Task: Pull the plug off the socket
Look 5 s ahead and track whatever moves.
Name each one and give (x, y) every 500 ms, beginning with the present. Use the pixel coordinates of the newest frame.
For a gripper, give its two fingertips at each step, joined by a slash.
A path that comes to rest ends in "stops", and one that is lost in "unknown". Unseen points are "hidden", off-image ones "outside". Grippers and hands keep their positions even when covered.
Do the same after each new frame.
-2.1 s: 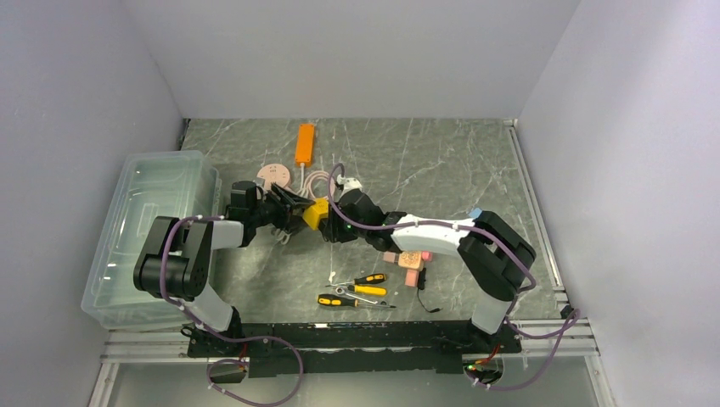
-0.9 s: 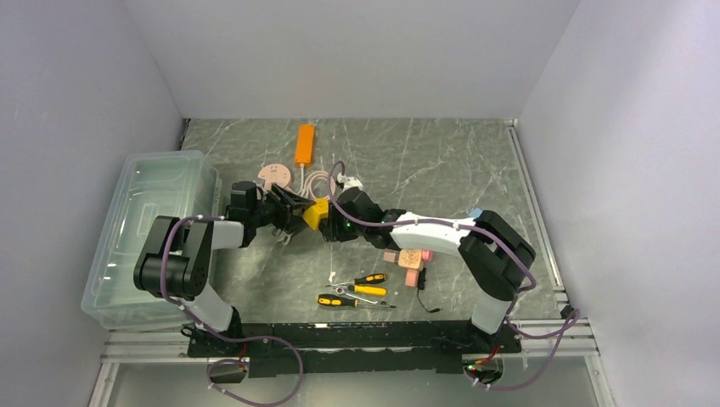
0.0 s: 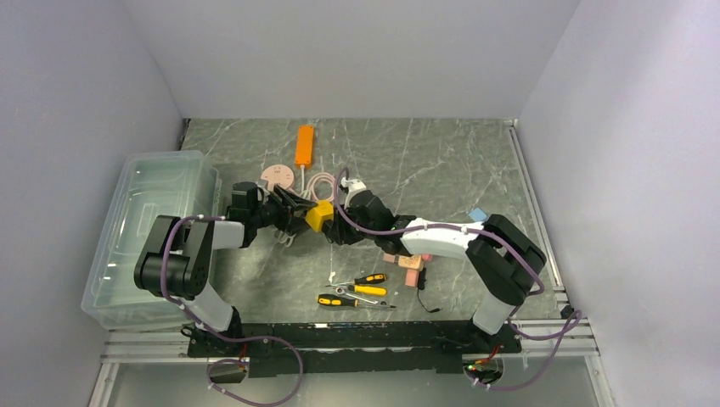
yellow cube socket: (319, 216) (321, 216) (320, 216) (319, 216) (320, 216) (321, 218) (320, 216) (318, 213) (319, 208) (322, 198) (319, 207)
black plug adapter: (331, 230) (332, 230) (332, 232) (331, 232) (331, 232) (332, 234) (337, 233) (348, 232) (387, 212) (457, 188) (472, 193)
orange power strip: (304, 146) (304, 146) (304, 146) (304, 146) (304, 146) (304, 146) (304, 146) (305, 145) (307, 145) (315, 147) (319, 151)
round pink power socket: (278, 178) (278, 178) (278, 178) (278, 178) (278, 178) (281, 179) (280, 178) (277, 177) (280, 177) (291, 179) (302, 181)
coiled pink cable: (322, 188) (322, 188) (322, 188) (322, 188) (322, 188) (324, 189) (323, 188) (322, 187) (327, 180) (338, 166) (342, 176)
round pink plug: hidden hidden hidden hidden hidden hidden hidden hidden hidden (339, 192) (335, 207)
robot's left gripper: (311, 220)/(315, 204) (312, 220)/(315, 204) (312, 221)/(316, 205) (312, 220)/(316, 205) (312, 220)/(316, 205) (313, 222)/(317, 206) (310, 219)/(314, 204) (309, 219)/(312, 203) (312, 203)/(317, 189) (313, 188)/(320, 179) (310, 206)/(318, 201)
robot's right gripper: (330, 234)/(338, 231) (331, 233)/(338, 232) (330, 237)/(337, 234) (330, 235)/(338, 233) (330, 235)/(338, 234) (332, 237)/(339, 234) (338, 235)/(346, 233) (345, 239)/(353, 238) (382, 209)/(390, 209) (461, 171)/(470, 174) (475, 189)/(483, 193)

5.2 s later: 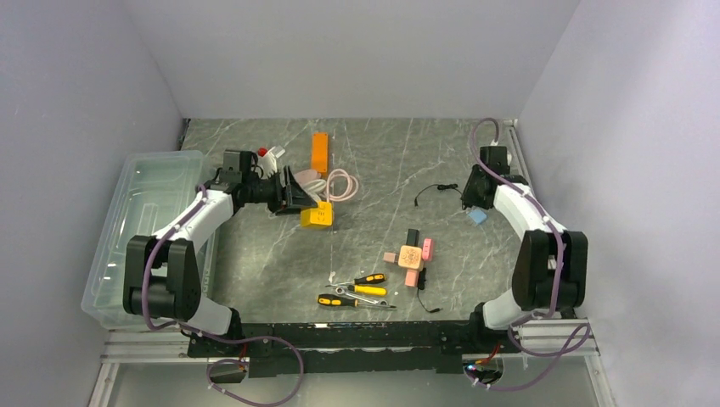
yellow cube socket: (316, 215) (319, 218) (328, 214) (332, 212) (335, 214) (338, 218) (339, 221) (342, 227) (347, 239) (345, 237) (344, 233)
orange power strip: (319, 153) (322, 155) (329, 158) (341, 166) (349, 170) (353, 172) (353, 171) (355, 168) (360, 164) stops
round pink power socket: (306, 182) (309, 184) (318, 195) (331, 202) (338, 209) (341, 214) (342, 213) (340, 205) (340, 197) (346, 195) (351, 194)
coiled pink cable: (342, 184) (347, 190) (358, 183) (364, 180) (369, 181) (372, 185) (370, 187) (370, 193) (370, 206) (368, 204) (365, 199)
round pink plug: (333, 215) (336, 218) (344, 215) (348, 213) (351, 216) (354, 220) (355, 223) (358, 228) (362, 237) (359, 237) hidden
robot's left gripper: (308, 210)/(317, 205) (311, 213)/(320, 209) (320, 208)/(327, 205) (325, 205)/(328, 203) (330, 206)/(331, 205) (332, 209)/(334, 208) (332, 213)/(335, 212) (331, 215)/(340, 216) (321, 216)/(339, 218) (329, 228)/(347, 230) (333, 233)/(351, 230)
robot's right gripper: (466, 199)/(474, 202) (456, 202)/(480, 212) (428, 181)/(452, 185) (368, 215)/(380, 213) (356, 209)/(363, 209) (352, 204)/(357, 206) (349, 207)/(352, 208) (352, 211)/(353, 212) (363, 225)/(366, 226) (359, 219)/(361, 220) (357, 214)/(360, 215)

